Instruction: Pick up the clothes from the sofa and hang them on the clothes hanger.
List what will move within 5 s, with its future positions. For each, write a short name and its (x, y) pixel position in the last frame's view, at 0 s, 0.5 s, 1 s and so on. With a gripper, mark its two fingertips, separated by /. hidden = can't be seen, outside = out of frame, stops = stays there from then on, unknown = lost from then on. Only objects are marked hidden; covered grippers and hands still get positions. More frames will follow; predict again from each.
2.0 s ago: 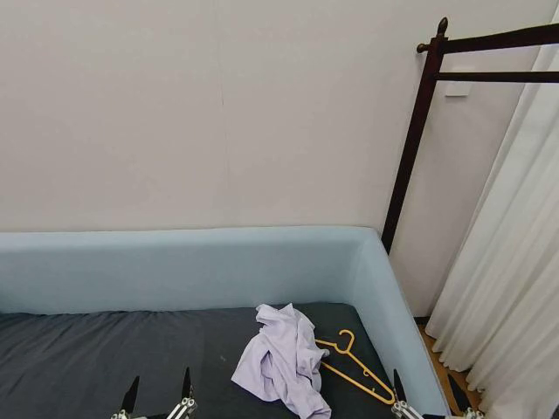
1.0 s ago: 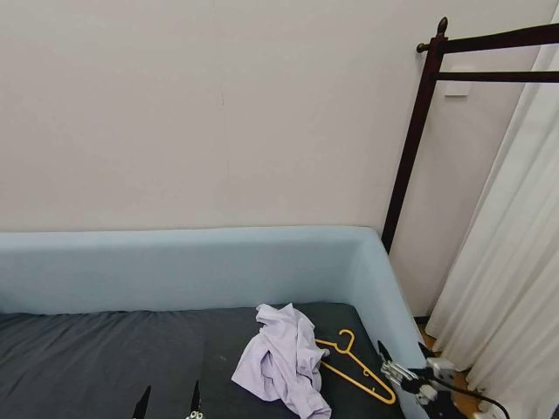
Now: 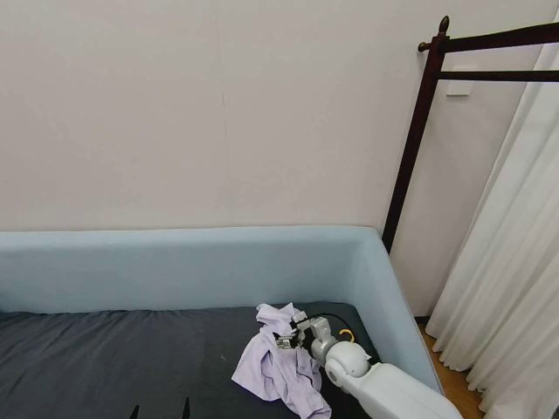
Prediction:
lavender shirt: (283, 360) (283, 360) (283, 360) (283, 360) (276, 351) (263, 308) (216, 284) (264, 366) (269, 354) (256, 348) (257, 352)
robot's left gripper: (138, 410)/(185, 402) (136, 414)/(183, 405) (132, 415)/(179, 404) (132, 412)/(179, 402) (134, 408)/(179, 397) (134, 404)/(180, 392) (131, 403)/(177, 391) (135, 411)/(181, 399) (137, 414)/(183, 402) (138, 414)/(183, 402) (122, 417)/(168, 406)
robot's right gripper: (298, 318)/(276, 330) (288, 333)/(268, 348) (285, 340)/(276, 346) (284, 340)/(284, 340) (277, 295)/(277, 295) (249, 219)/(248, 219) (223, 168)/(223, 168) (328, 319)/(328, 319) (325, 287)/(325, 287) (317, 286)/(311, 288) (307, 332)/(287, 340)

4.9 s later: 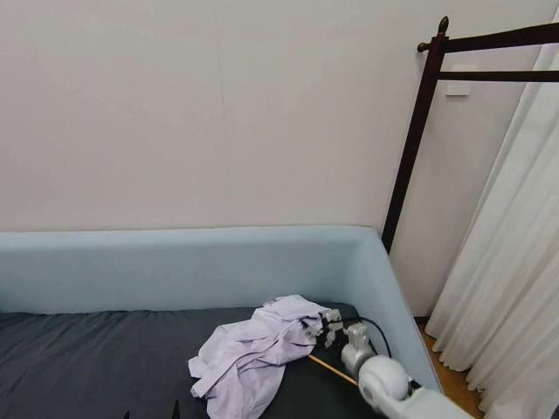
lavender shirt: (257, 352) (257, 352) (257, 352) (257, 352) (257, 350) (239, 335) (234, 360) (234, 372) (244, 364) (254, 356) (264, 361)
robot's left gripper: (130, 416)/(176, 405) outside/(139, 412) outside/(149, 414) outside/(154, 415) outside/(154, 413) outside/(155, 409) outside/(153, 411) (115, 416)/(161, 404) (116, 416)/(161, 403) (114, 413)/(158, 398) (119, 414)/(163, 400)
robot's right gripper: (321, 311)/(305, 316) (265, 372)/(240, 390) (246, 376)/(225, 392) (241, 378)/(234, 383) (240, 372)/(240, 372) (220, 293)/(220, 293) (226, 235)/(226, 235) (309, 343)/(309, 343) (263, 247)/(263, 248) (234, 158)/(234, 158) (304, 332)/(304, 332)

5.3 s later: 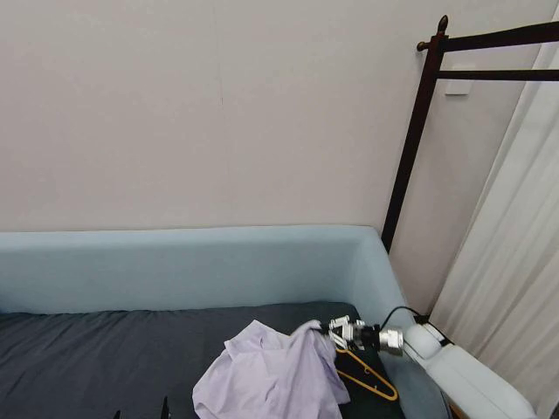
lavender shirt: (271, 376) (227, 277) (222, 348) (233, 359) (244, 370) (251, 376) stops
robot's right gripper: (310, 318)/(310, 318) (213, 171)/(213, 171) (267, 279)/(267, 279) (309, 355)/(309, 356) (351, 338)/(347, 350) (355, 320)/(330, 334) (339, 354)/(309, 355) (317, 361)/(287, 353) (321, 371)/(293, 360) (325, 372)/(303, 363) (332, 377)/(308, 367)

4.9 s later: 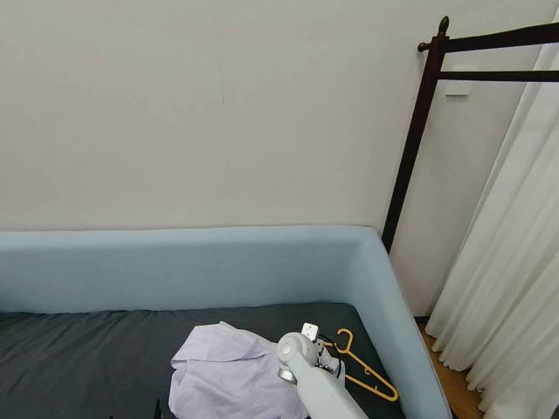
lavender shirt: (251, 376) (251, 376) (251, 376) (251, 376) (249, 374) (246, 370) (245, 368) stops
robot's left gripper: outside/(156, 405) outside/(155, 404) outside/(156, 403) outside/(155, 404) (114, 402)/(156, 388) (150, 353)/(182, 353) (186, 326)/(208, 331) (227, 320)/(245, 321) (233, 337)/(252, 336) (236, 348)/(254, 348) (242, 350)/(250, 349)
robot's right gripper: (331, 377)/(309, 368) (326, 373)/(305, 364) (315, 380)/(297, 373) (309, 379)/(306, 378) (277, 362)/(277, 362) (299, 352)/(299, 352) (287, 341)/(287, 341) (305, 340)/(304, 340) (308, 334)/(308, 334) (308, 330)/(308, 330) (312, 329)/(312, 329)

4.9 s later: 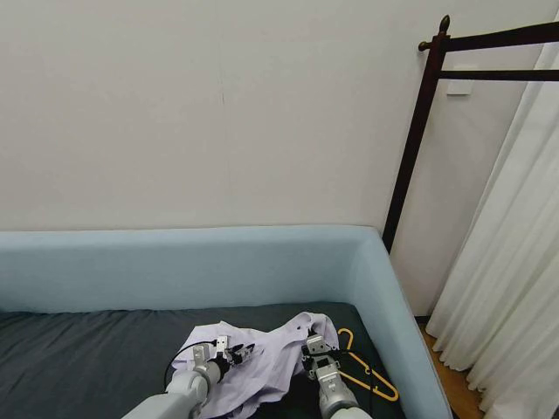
lavender shirt: (248, 365) (248, 363) (249, 363) (251, 364) (251, 365) (251, 364) (251, 364) (252, 364) (252, 364) (252, 364) (260, 356)
robot's left gripper: (242, 347)/(252, 346) (245, 353)/(245, 353) (244, 327)/(244, 327) (240, 356)/(247, 355) (243, 348)/(261, 347) (251, 343)/(271, 344) (245, 337)/(267, 337) (252, 339)/(274, 341) (261, 347)/(275, 349) (267, 348)/(268, 348) (265, 332)/(265, 332)
robot's right gripper: (311, 331)/(310, 331) (314, 325)/(314, 325) (322, 322)/(322, 322) (323, 330)/(323, 330) (321, 333)/(321, 333) (322, 330)/(322, 330) (324, 330)/(324, 330) (327, 330)/(327, 330) (329, 331)/(329, 331) (332, 332)/(332, 332) (339, 327)/(339, 327)

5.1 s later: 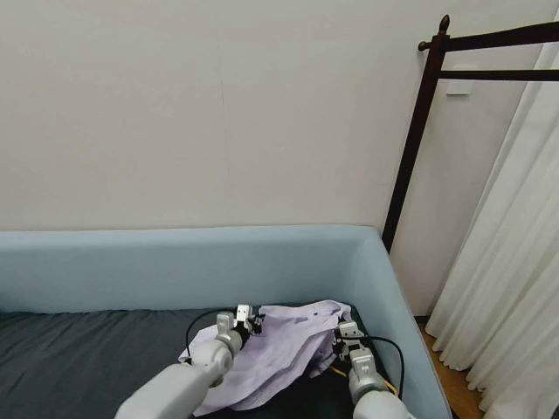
lavender shirt: (262, 354) (266, 300) (272, 259) (265, 246) (253, 259) (252, 297) (251, 335) (251, 367) (255, 370) (261, 373) (264, 374)
robot's left gripper: (264, 319)/(264, 319) (231, 230)/(232, 230) (218, 177)/(218, 177) (198, 164)/(199, 164) (167, 171)/(167, 171) (161, 217)/(162, 217) (181, 275)/(181, 275) (196, 302)/(196, 302) (204, 305)/(204, 305) (218, 308)/(218, 308) (228, 306)/(228, 306)
robot's right gripper: (340, 321)/(340, 321) (350, 252)/(350, 252) (338, 188)/(338, 188) (333, 175)/(332, 176) (330, 175)/(330, 175) (322, 212)/(322, 212) (294, 287)/(294, 287) (296, 316)/(296, 316) (323, 328)/(311, 331) (358, 350)/(338, 362) (381, 359)/(360, 366)

